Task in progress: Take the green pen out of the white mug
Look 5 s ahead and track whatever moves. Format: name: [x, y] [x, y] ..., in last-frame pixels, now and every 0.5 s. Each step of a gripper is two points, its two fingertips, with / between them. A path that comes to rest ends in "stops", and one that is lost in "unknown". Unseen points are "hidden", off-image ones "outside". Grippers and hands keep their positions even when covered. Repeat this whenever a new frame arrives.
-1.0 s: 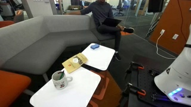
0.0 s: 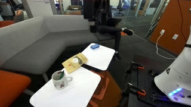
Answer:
gripper: [102, 26]/[93, 32] [75, 44]/[70, 53] [66, 57]/[65, 67] [65, 57]/[64, 68] [61, 65]/[60, 75] [61, 70]/[62, 75] [59, 72]/[61, 76] [58, 74]/[59, 78] [59, 75]/[61, 79] [62, 76]/[63, 79] [63, 75]/[63, 77]

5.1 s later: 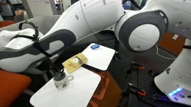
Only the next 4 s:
green pen: [60, 75] [55, 66] [52, 62] [58, 65] [68, 65] [81, 68] [88, 72] [88, 77] [87, 81]
gripper: [62, 74]/[62, 76] [56, 64]/[57, 65] [54, 60]/[53, 61] [61, 64]/[60, 65] [70, 64]/[68, 66] [83, 68]/[82, 69] [90, 70]/[89, 71] [88, 77]/[88, 79] [90, 76]/[89, 79]

